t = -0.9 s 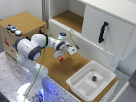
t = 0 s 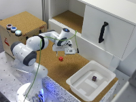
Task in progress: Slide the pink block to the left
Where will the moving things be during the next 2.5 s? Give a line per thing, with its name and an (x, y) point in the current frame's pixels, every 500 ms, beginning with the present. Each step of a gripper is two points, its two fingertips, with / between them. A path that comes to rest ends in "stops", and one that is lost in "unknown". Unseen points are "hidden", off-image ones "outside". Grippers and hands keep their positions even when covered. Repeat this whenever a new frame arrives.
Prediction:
gripper: (66, 53)/(58, 53) (69, 57)/(61, 54) (69, 59)/(62, 56) (67, 60)/(64, 58) (64, 60)/(64, 60) (64, 60)/(64, 60)

